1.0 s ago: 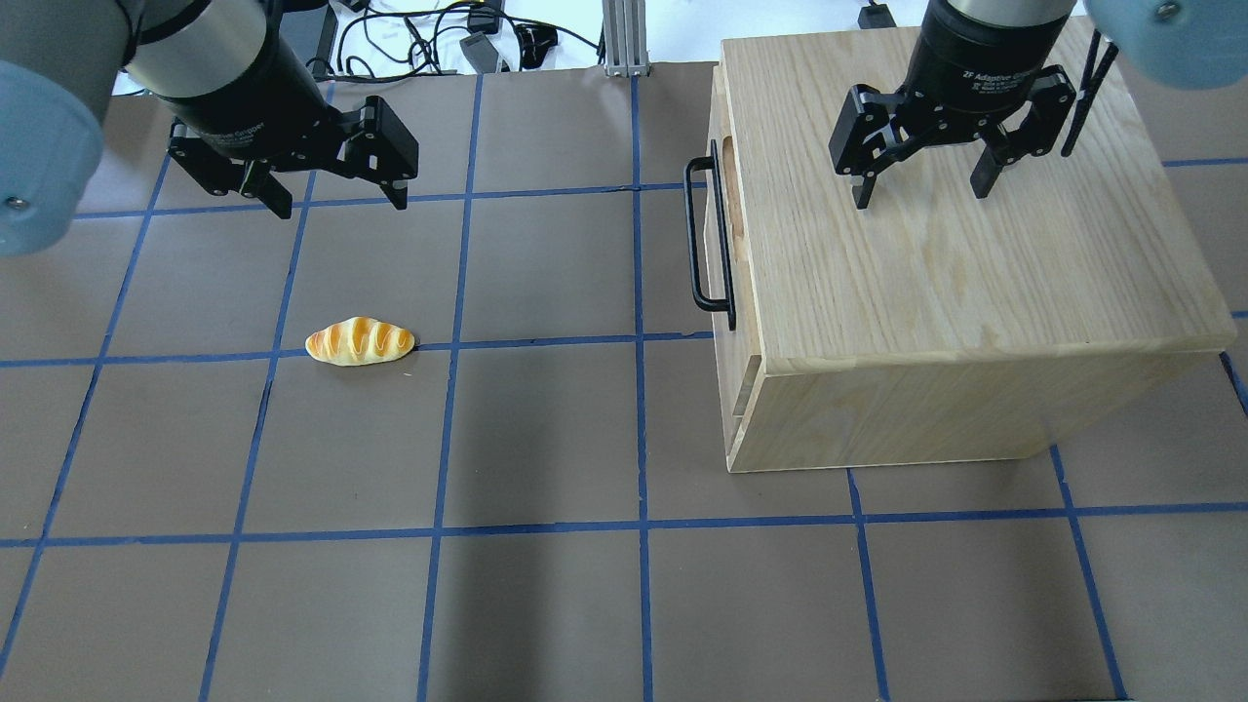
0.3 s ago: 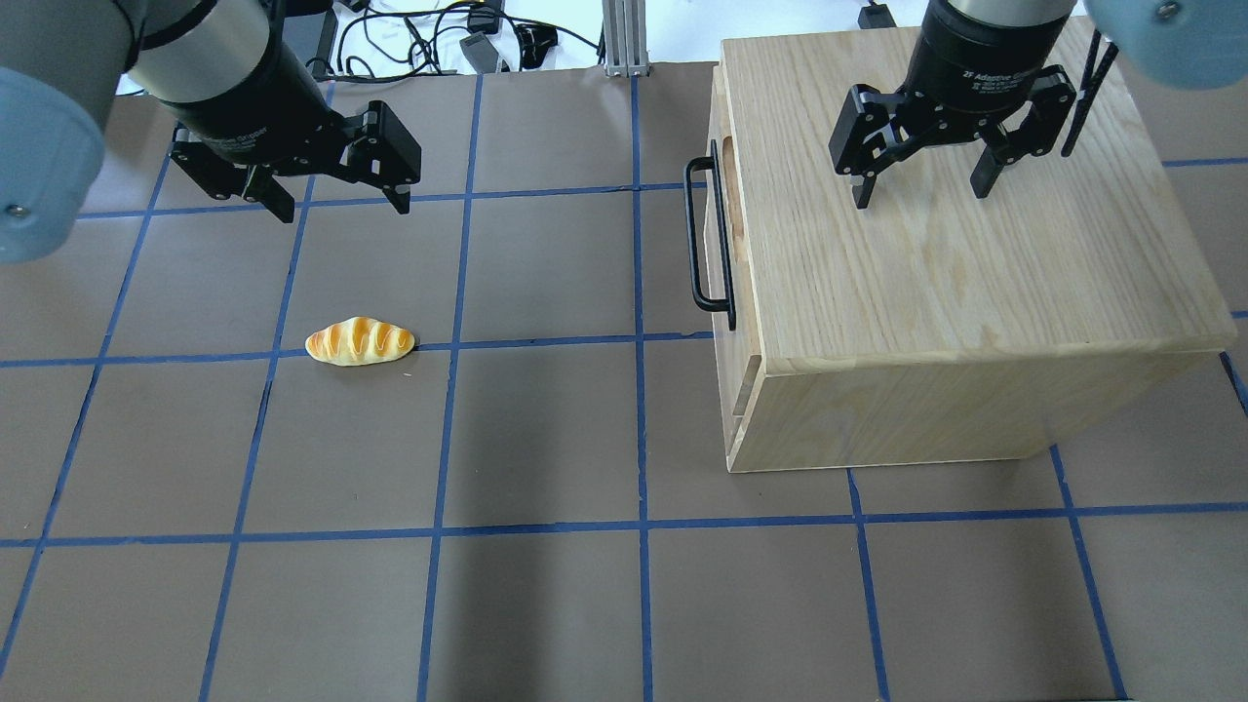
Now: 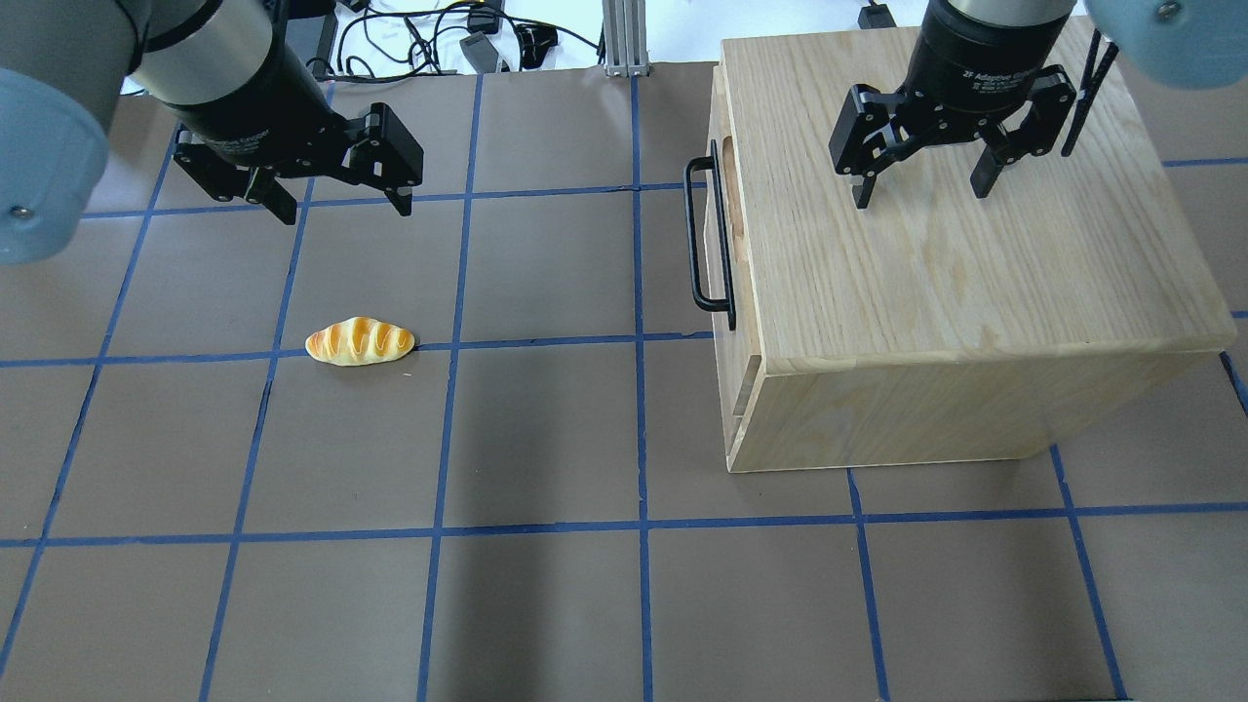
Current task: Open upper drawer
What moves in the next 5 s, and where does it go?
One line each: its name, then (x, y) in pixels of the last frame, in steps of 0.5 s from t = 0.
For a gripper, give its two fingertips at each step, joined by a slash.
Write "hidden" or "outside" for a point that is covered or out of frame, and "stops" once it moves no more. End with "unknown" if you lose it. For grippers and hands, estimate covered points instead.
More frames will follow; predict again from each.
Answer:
wooden drawer with black handle: (837, 238) (837, 238) (837, 238) (837, 238) (837, 238) (836, 238) (825, 238) (746, 242) (667, 246) (632, 248) (632, 248)
robot's left gripper: (298, 215)/(405, 207) (301, 218)/(407, 210) (333, 229)/(437, 222) (487, 247)/(580, 242) (586, 223)/(672, 210) (623, 223)/(706, 209) (608, 233)/(688, 225) (517, 233)/(596, 223) (433, 229)/(512, 215) (383, 227)/(462, 212) (322, 229)/(413, 219)

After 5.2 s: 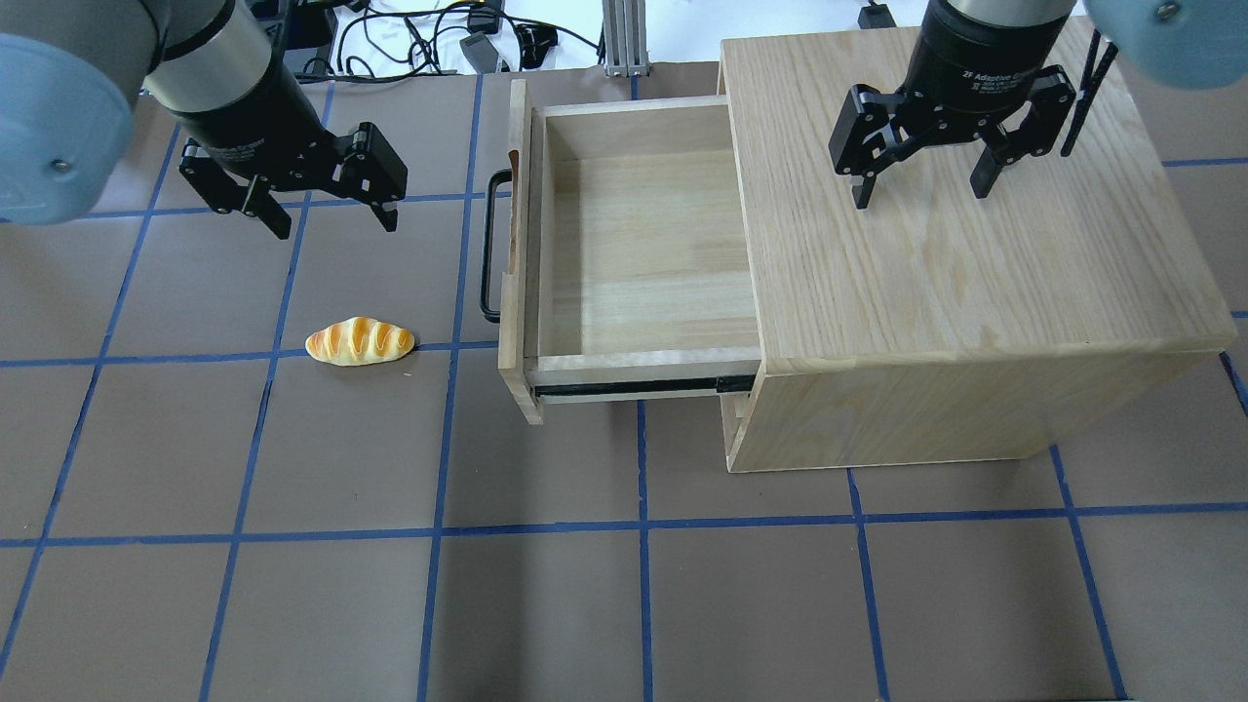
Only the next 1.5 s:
robot's left gripper: (295, 231)/(393, 223) (281, 232)/(388, 231) (297, 193)/(402, 190) (308, 195)/(411, 190)

